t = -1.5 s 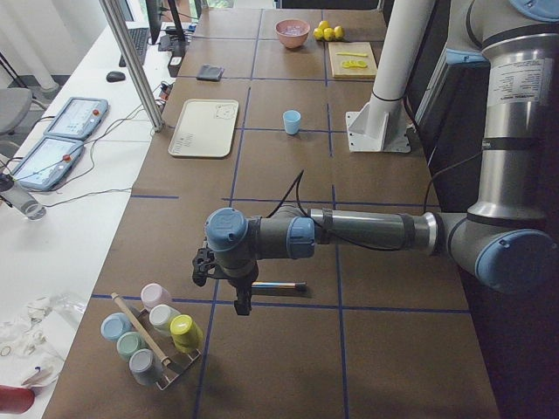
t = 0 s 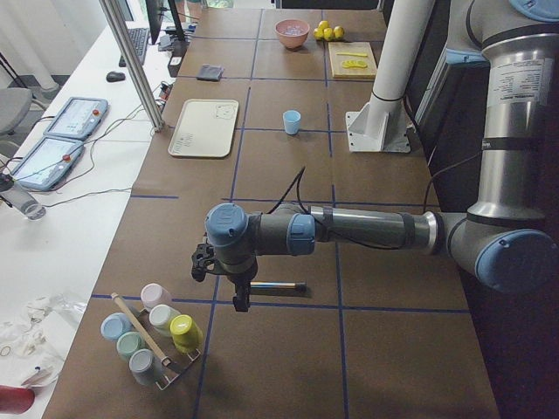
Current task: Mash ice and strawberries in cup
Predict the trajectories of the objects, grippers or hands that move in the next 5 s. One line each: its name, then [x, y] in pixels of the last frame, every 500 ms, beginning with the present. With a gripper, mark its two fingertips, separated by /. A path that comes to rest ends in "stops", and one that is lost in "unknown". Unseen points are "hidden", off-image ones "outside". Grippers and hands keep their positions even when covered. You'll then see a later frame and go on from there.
robot's right gripper: [271, 1]/outside [272, 6]/outside [280, 12]/[277, 5] [284, 18]/[281, 12] [286, 21]/[283, 16] [288, 25]/[284, 20] [288, 26]/[285, 21] [289, 27]/[286, 23] stops

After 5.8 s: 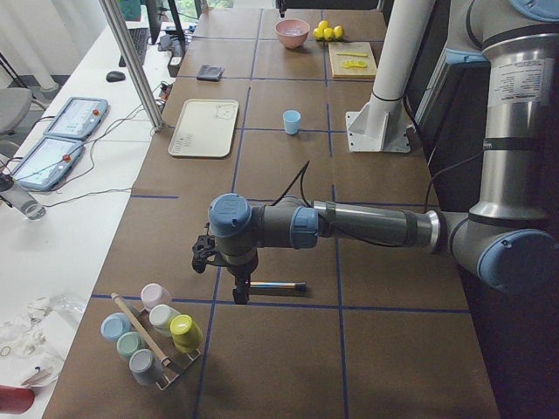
clear ice cube: [282, 17] [266, 23] [269, 45] [284, 76] [297, 106] [300, 114] [297, 114] hidden hidden hidden hidden
robot's right gripper: [282, 16]/[280, 14] [264, 15]/[263, 13] [260, 46]/[260, 45] [279, 82]/[280, 79] [297, 106]/[298, 103] [299, 114]/[299, 111] [296, 113]/[296, 110] [295, 113]/[295, 110] [294, 115]/[296, 106] [285, 91]/[288, 81] [284, 54]/[284, 44]

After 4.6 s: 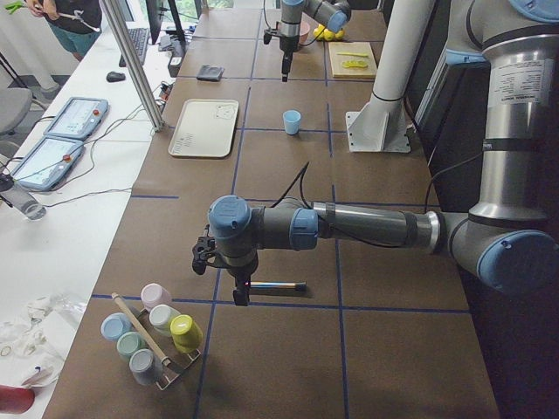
robot's right gripper: [283, 82]/[286, 73] [285, 50]/[284, 40] [288, 23]/[285, 15] [293, 13]/[288, 6] [295, 17]/[289, 11] [296, 22]/[291, 17] [297, 30]/[293, 25] stops

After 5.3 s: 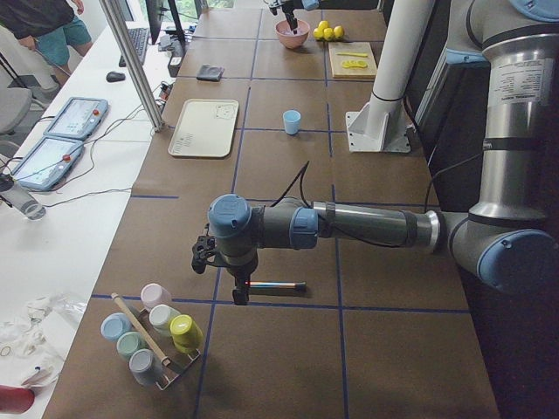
clear ice cube: [295, 33] [292, 29] [289, 24] [284, 30] [279, 47] [281, 73] [284, 101] [287, 113] [290, 115] [292, 116] hidden
robot's right gripper: [295, 32]/[292, 29] [293, 32]/[291, 31] [289, 26]/[288, 25] [279, 15]/[278, 14] [276, 41]/[275, 39] [278, 86]/[278, 83] [282, 109]/[282, 106] [287, 113]/[287, 109] [290, 113]/[290, 110] [291, 115]/[291, 106] [290, 105]/[290, 93]

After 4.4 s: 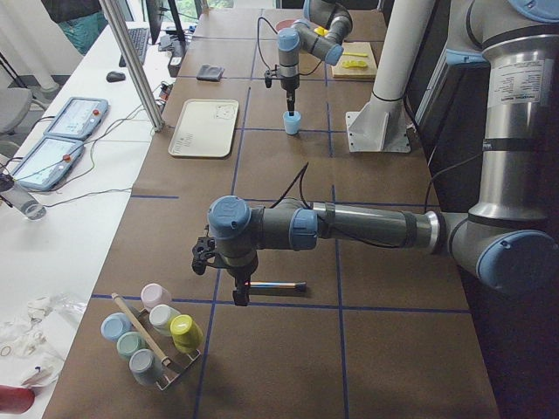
robot's right gripper: [291, 115]/[291, 107] [290, 108]/[290, 97] [289, 67]/[289, 57] [292, 36]/[288, 26] [295, 16]/[288, 7] [297, 18]/[290, 10] [297, 23]/[291, 16] [299, 28]/[293, 21] [301, 29]/[296, 24] stops

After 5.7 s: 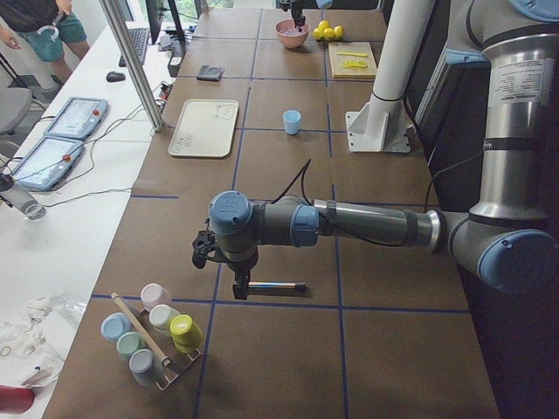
clear ice cube: [300, 31] [299, 30] [298, 29] [292, 26] [277, 26] [268, 39] [276, 68] [285, 96] [289, 110] hidden hidden
robot's right gripper: [299, 30]/[296, 26] [299, 30]/[296, 27] [298, 29]/[296, 27] [293, 24]/[291, 22] [275, 22]/[273, 20] [264, 38]/[263, 36] [276, 77]/[275, 74] [283, 104]/[282, 101] [291, 112]/[291, 109] stops

